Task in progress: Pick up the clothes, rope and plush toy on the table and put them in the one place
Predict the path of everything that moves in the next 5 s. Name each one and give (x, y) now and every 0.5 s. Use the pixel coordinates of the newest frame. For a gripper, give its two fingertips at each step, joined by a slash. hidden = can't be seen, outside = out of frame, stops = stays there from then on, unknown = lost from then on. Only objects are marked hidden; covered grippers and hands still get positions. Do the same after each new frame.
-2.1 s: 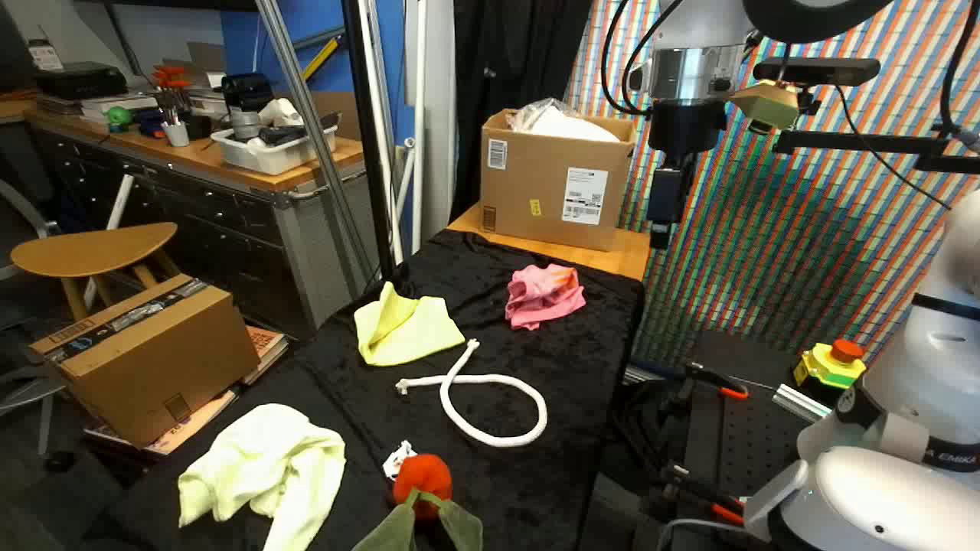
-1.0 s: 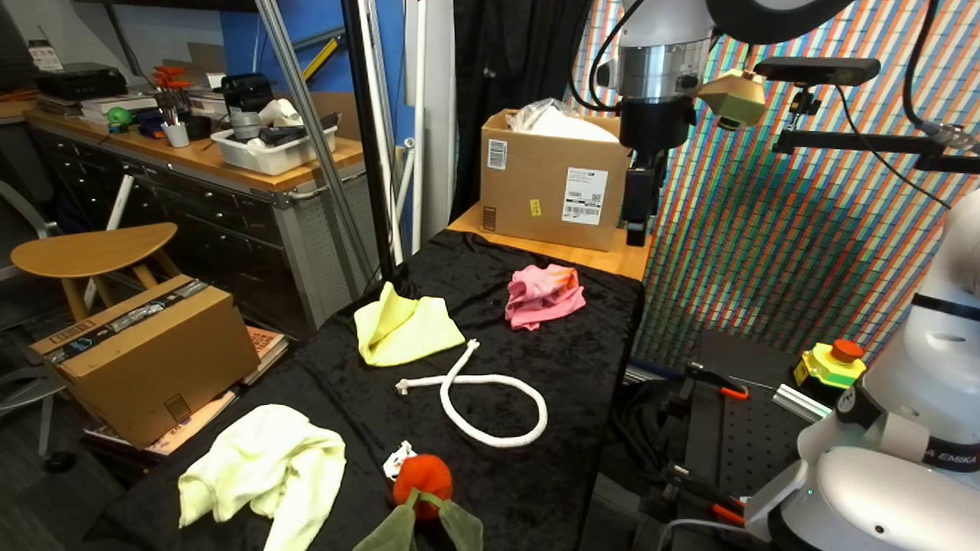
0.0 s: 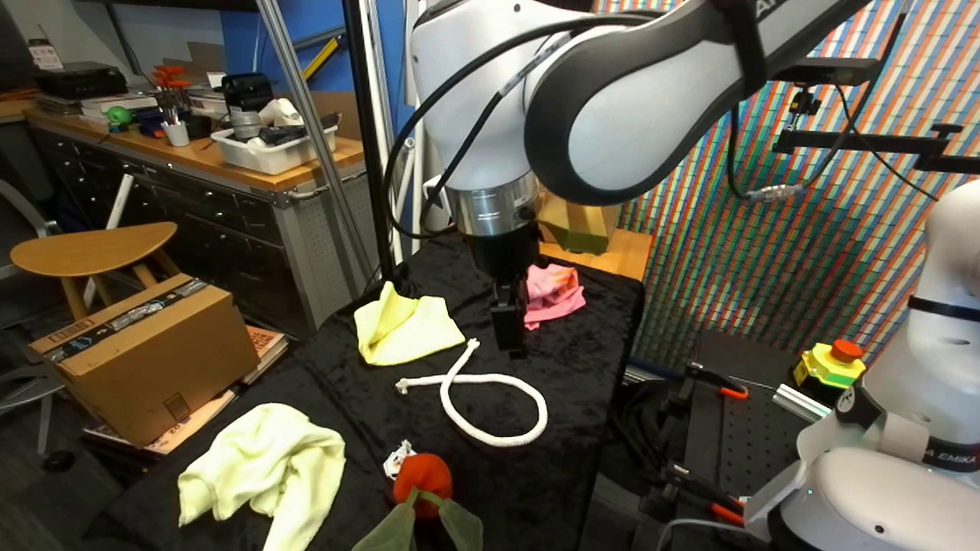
gripper: (520, 302)/(518, 352) (466, 332)/(463, 386) (396, 342)/(381, 397) (353, 384)/(329, 440) (337, 394)/(318, 452) (317, 387)/(300, 446) (309, 395)/(290, 451) (311, 396)/(291, 449) (306, 407)/(285, 460) (306, 428)/(293, 463) (307, 433)/(304, 440)

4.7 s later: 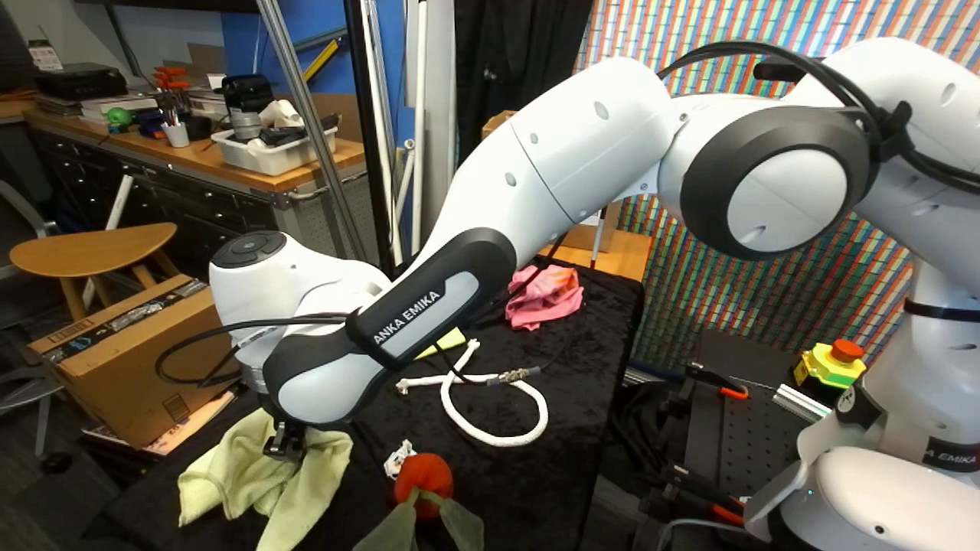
pale green cloth: (268, 473) (264, 469) (267, 440) (289, 396) (345, 345) (416, 317) (473, 306) (500, 303) (499, 361) (495, 396) (495, 396)
gripper: (312, 430)/(302, 455) (295, 431)/(294, 434) (268, 393)/(266, 396) (309, 316)/(306, 319) (371, 261)/(368, 264) (433, 245)/(431, 247) (475, 228)/(474, 230) (498, 217)/(497, 220) (509, 226)/(501, 240) (510, 218)/(491, 249) (474, 246)/(445, 275)

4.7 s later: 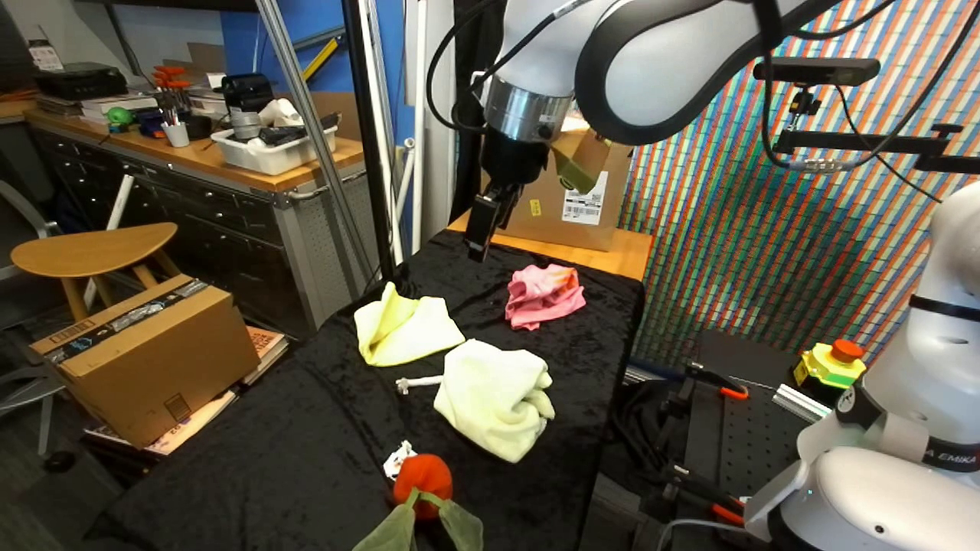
yellow cloth: (404, 328) (404, 328) (404, 328) (404, 328) (404, 328) (404, 328) (404, 328) (405, 328) (406, 327) (407, 308) (422, 279)
gripper: (497, 226)/(475, 257) (452, 266)/(417, 292) (414, 283)/(370, 300) (411, 294)/(367, 306) (412, 302)/(368, 311) (411, 308)/(368, 316) (411, 314)/(370, 321) (400, 322)/(384, 324) (392, 315)/(390, 316) (392, 268)/(389, 269) (417, 226)/(414, 227)

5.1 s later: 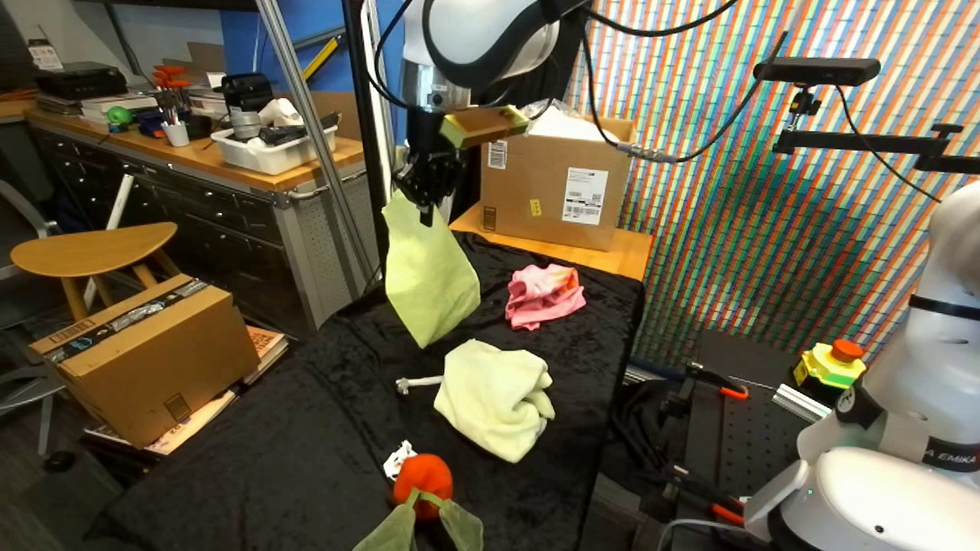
yellow cloth: (427, 271) (449, 306) (470, 342) (490, 375) stops
gripper: (431, 221)/(428, 222) (488, 224)/(486, 226) (493, 299)/(492, 302) (495, 331)/(491, 344) (499, 301)/(485, 329) (523, 281)/(495, 303) (544, 275)/(521, 299) (555, 260)/(544, 287) (548, 259)/(545, 286) (546, 271)/(547, 295) (540, 282)/(539, 302)

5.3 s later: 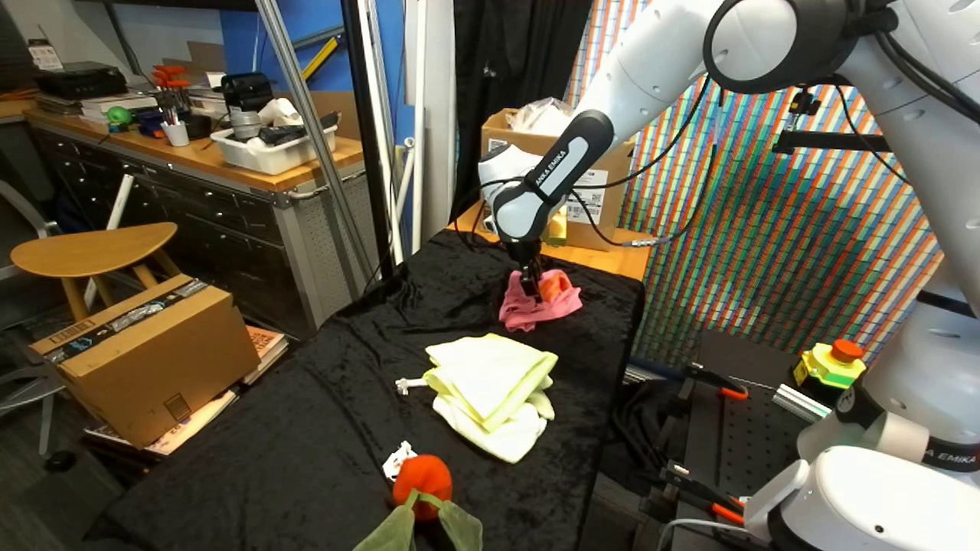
pink and orange cloth: (537, 300) (535, 301) (522, 297) (502, 311) (482, 325) (467, 347) (463, 373) stops
gripper: (540, 287)/(539, 301) (536, 293)/(536, 294) (521, 273)/(521, 275) (504, 251)/(504, 253) (477, 273)/(477, 275) (465, 324)/(466, 327) (465, 329)/(470, 351) (440, 310)/(450, 356) (420, 358)/(431, 414) (419, 411)/(427, 471) (418, 433)/(415, 491)

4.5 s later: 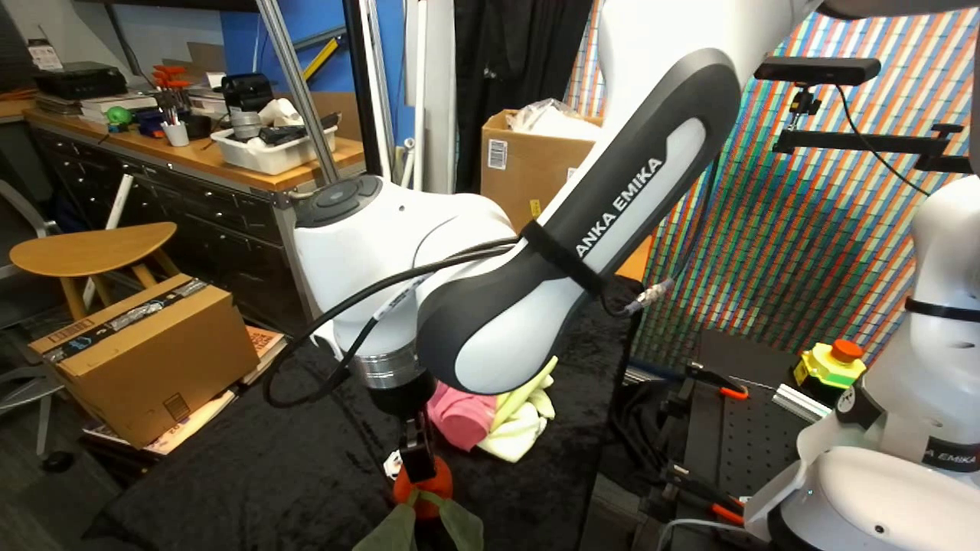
red plush radish with green leaves: (420, 504) (417, 506) (414, 509) (412, 511) (408, 507) (405, 497) (394, 456) (404, 399) (433, 364) (461, 361) (469, 368)
gripper: (419, 409)/(427, 468) (418, 432)/(416, 490) (416, 442)/(407, 499) (416, 456)/(410, 496) (414, 471)/(412, 480) (414, 457)/(412, 464) (403, 422)/(400, 429) (419, 364)/(415, 369) (454, 326)/(450, 330) (482, 320)/(477, 323) (481, 359)/(477, 363)

